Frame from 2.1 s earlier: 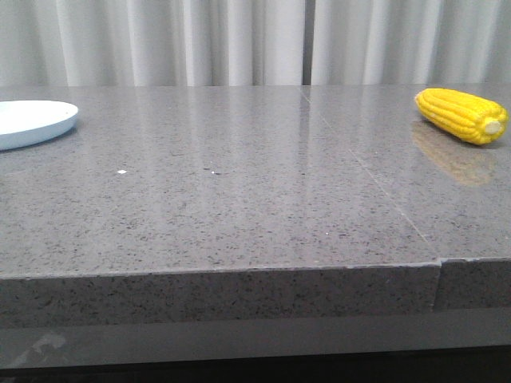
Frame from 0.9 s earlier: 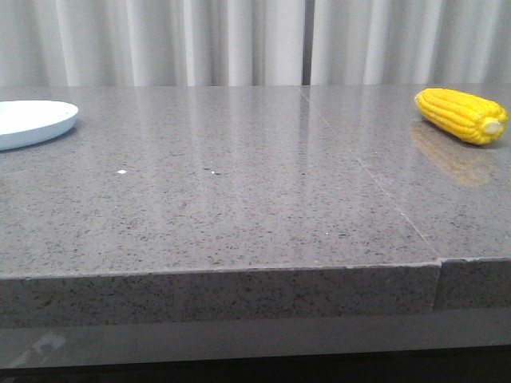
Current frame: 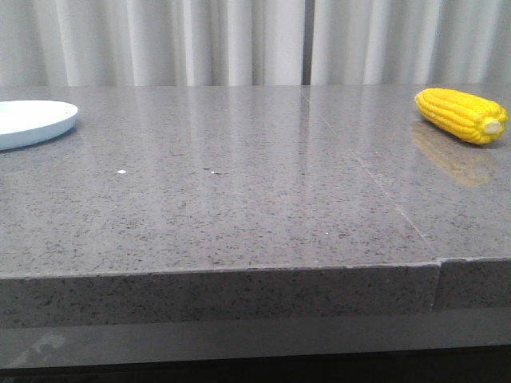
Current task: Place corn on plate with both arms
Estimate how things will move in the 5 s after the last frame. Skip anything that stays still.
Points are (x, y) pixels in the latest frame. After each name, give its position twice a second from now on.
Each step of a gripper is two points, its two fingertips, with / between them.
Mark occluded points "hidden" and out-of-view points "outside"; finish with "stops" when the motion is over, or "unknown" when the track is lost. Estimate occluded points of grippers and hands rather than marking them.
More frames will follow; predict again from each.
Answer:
light blue plate: (5, 125) (5, 125) (5, 125) (5, 125) (5, 125) (5, 125) (5, 125) (6, 124) (30, 111) (131, 80) (172, 107)
robot's left gripper: outside outside outside outside outside outside outside outside outside (83, 54)/(84, 53) (160, 102)/(161, 101)

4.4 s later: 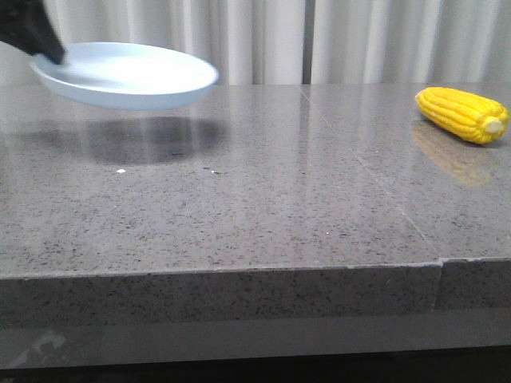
light blue plate: (125, 76) (165, 103) (205, 130) (230, 146) stops
yellow corn cob: (462, 116) (462, 116) (462, 116) (462, 116) (462, 116) (462, 116) (462, 116) (462, 116) (463, 116) (464, 116) (462, 94)
robot's left gripper: (56, 48)/(57, 48) (158, 94)/(159, 94) (151, 108)/(172, 102) (147, 13)/(174, 9) outside outside outside stops
robot's right gripper: outside outside outside outside outside outside outside outside (445, 76)/(504, 76) (418, 104)/(469, 104) (433, 99)/(465, 98)

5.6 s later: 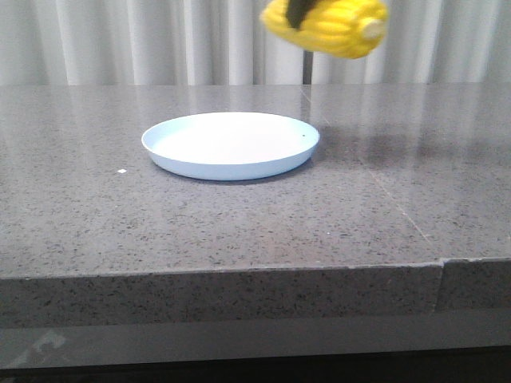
yellow corn cob: (326, 25) (247, 97) (238, 128) stops
robot's right gripper: (297, 14)/(331, 20) (209, 96)/(244, 106) (205, 85)/(260, 98) outside outside outside outside stops

